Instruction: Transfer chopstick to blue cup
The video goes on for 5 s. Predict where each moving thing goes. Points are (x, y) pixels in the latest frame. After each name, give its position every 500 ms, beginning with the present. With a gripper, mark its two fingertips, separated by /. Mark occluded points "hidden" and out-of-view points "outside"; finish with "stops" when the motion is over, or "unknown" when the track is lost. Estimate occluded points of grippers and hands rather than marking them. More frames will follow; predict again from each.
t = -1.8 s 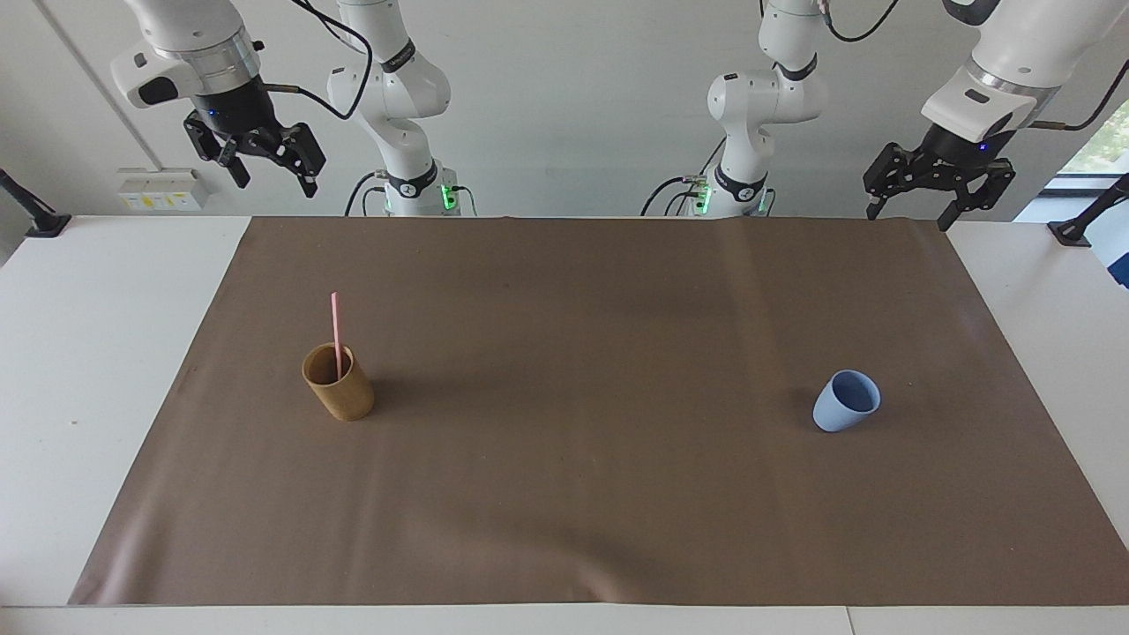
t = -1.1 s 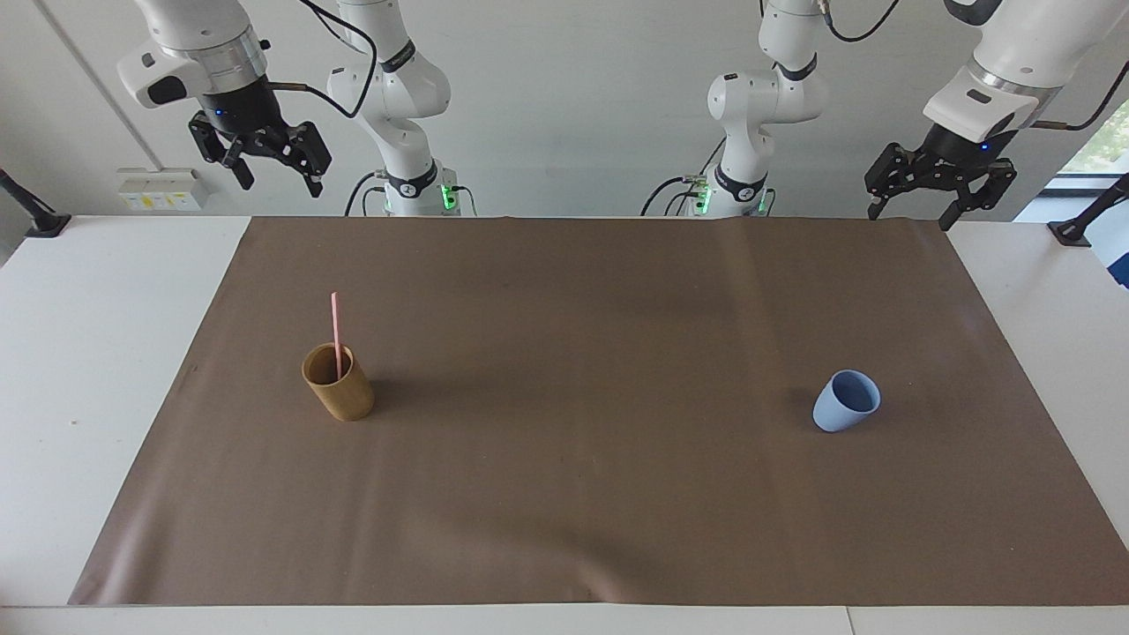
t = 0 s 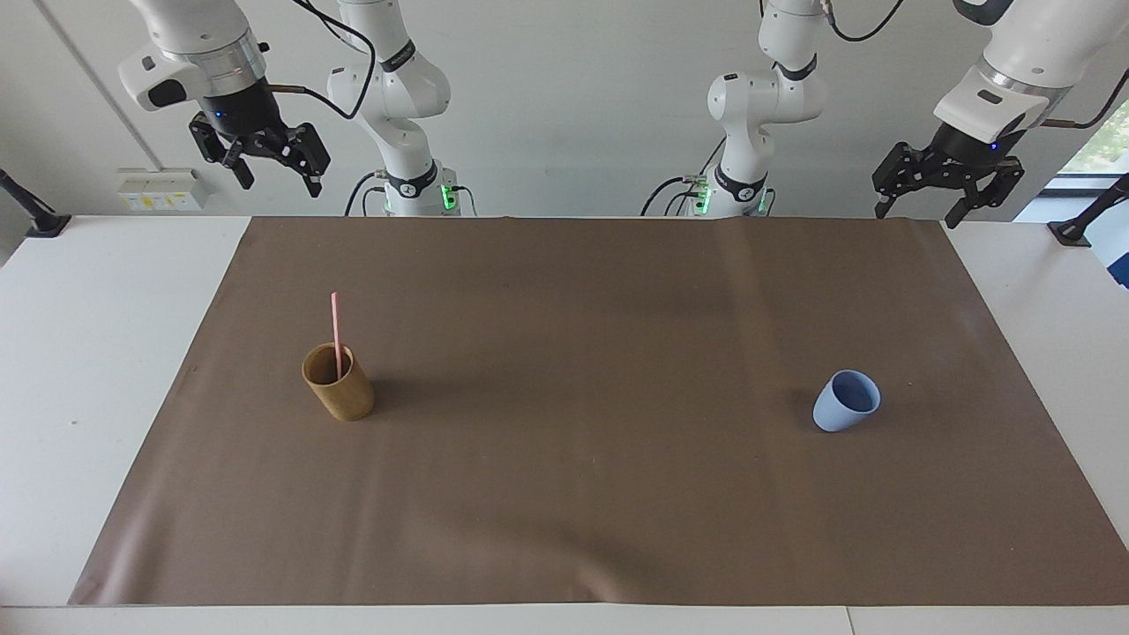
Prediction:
blue cup: (845, 400) (845, 400) (845, 400) (845, 400) (845, 400) (845, 400) (845, 400) (845, 403) (845, 406) (830, 406) (745, 397)
robot's left gripper: (884, 215)/(950, 223) (894, 240)/(962, 247) (890, 310)/(955, 316) (872, 367)/(931, 372) (860, 398)/(914, 403) (856, 405)/(905, 409) (852, 404)/(900, 408) (856, 410)/(884, 411) (867, 411)/(870, 411) (861, 411)/(864, 411) (764, 406)/(767, 407)

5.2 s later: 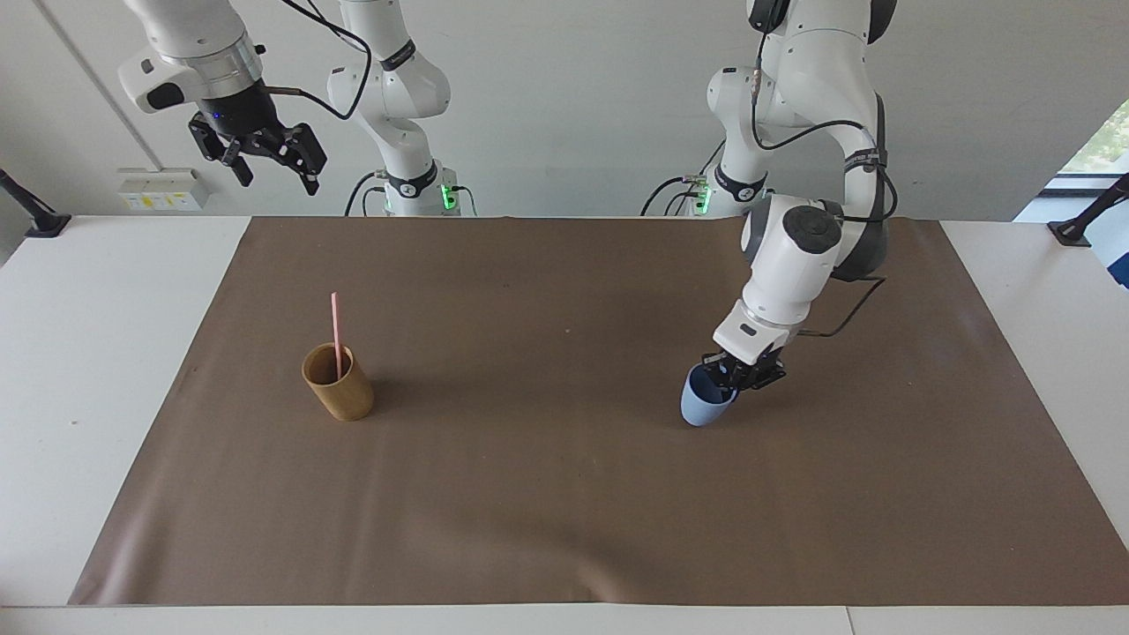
blue cup: (709, 393) (631, 365) (589, 347) stops
robot's left gripper: (728, 399)/(731, 399) (639, 369)/(642, 369) (600, 345)/(603, 346) (592, 340)/(615, 341) (586, 329)/(635, 331) (633, 309)/(684, 310) (767, 298)/(825, 303) (869, 253)/(936, 260) (878, 229)/(943, 236) (872, 223)/(936, 230) (876, 218)/(942, 224)
robot's right gripper: (251, 182)/(312, 190) (246, 181)/(307, 190) (247, 181)/(307, 190) (248, 182)/(308, 190) (261, 206)/(319, 214) (281, 271)/(336, 280) (302, 318)/(353, 327) (305, 317)/(353, 322) (313, 313)/(351, 316) (326, 314)/(347, 315) (332, 314)/(343, 315)

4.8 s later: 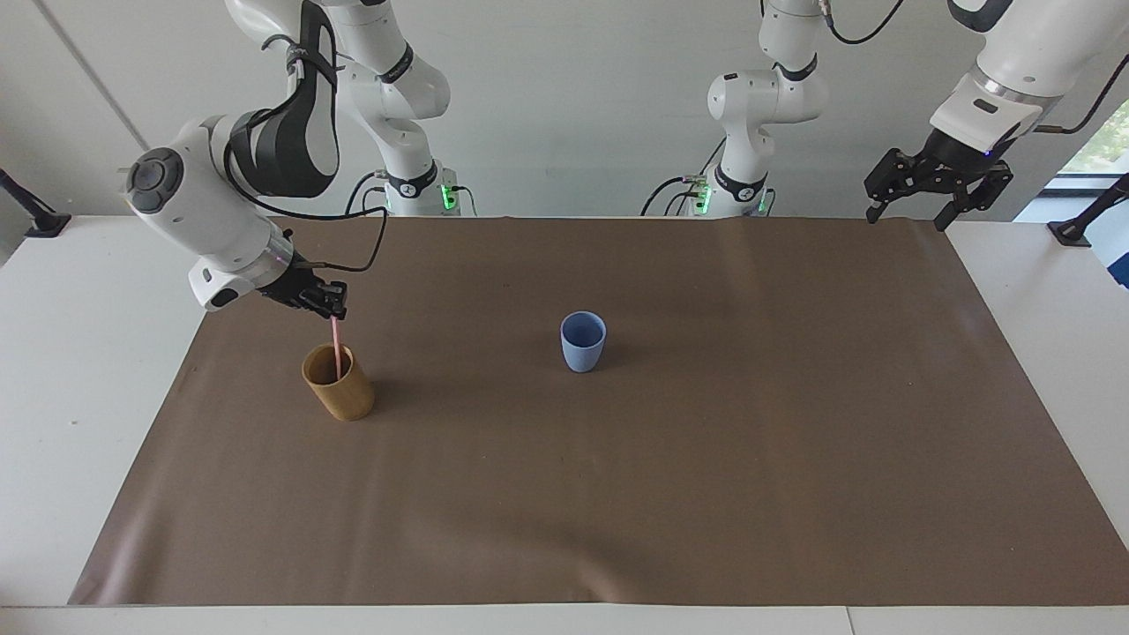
pink chopstick: (337, 347) (340, 349) (337, 340) (332, 316) (327, 281) (369, 266) (500, 261) (561, 267) (574, 279) (579, 293) (582, 305)
robot's right gripper: (331, 314)/(343, 315) (335, 314)/(339, 314) (332, 307)/(336, 307) (323, 274)/(327, 275) (314, 222)/(319, 222) (364, 211)/(368, 212) (500, 205)/(504, 206) (563, 221)/(566, 223) (580, 245)/(583, 247) (578, 257)/(580, 259) (587, 261)/(591, 265)

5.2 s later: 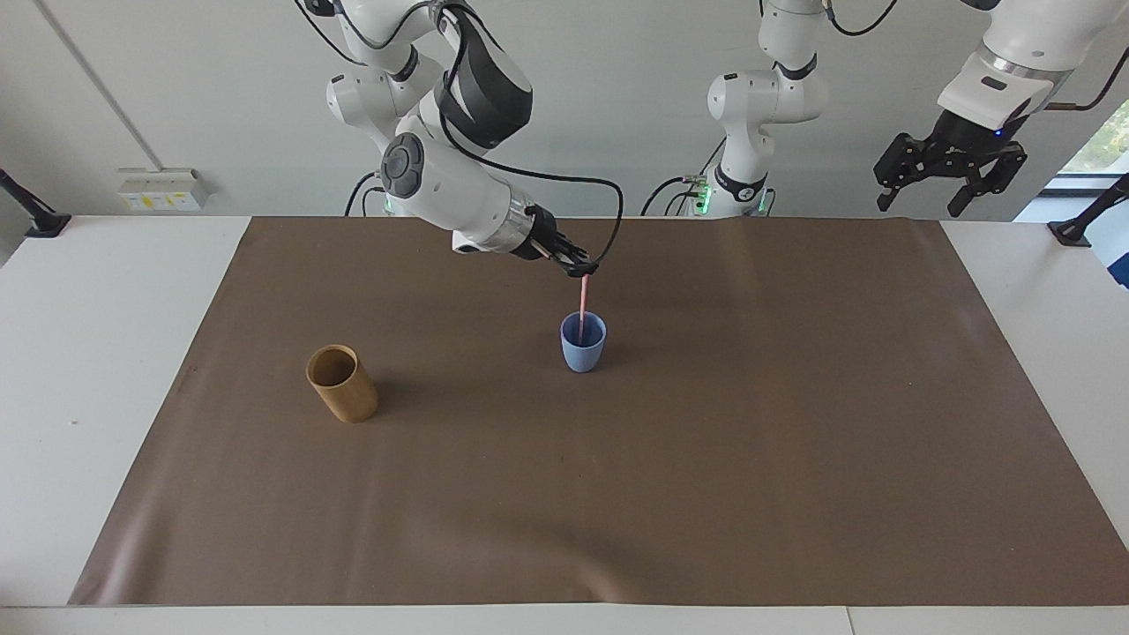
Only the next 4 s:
robot's right gripper: (583, 257)/(594, 268) (546, 233)/(580, 260) (455, 228)/(501, 242) (387, 245)/(444, 255) (297, 209)/(357, 220) (245, 196)/(306, 207) (238, 195)/(299, 203) (256, 192)/(319, 198) (255, 192)/(318, 199)

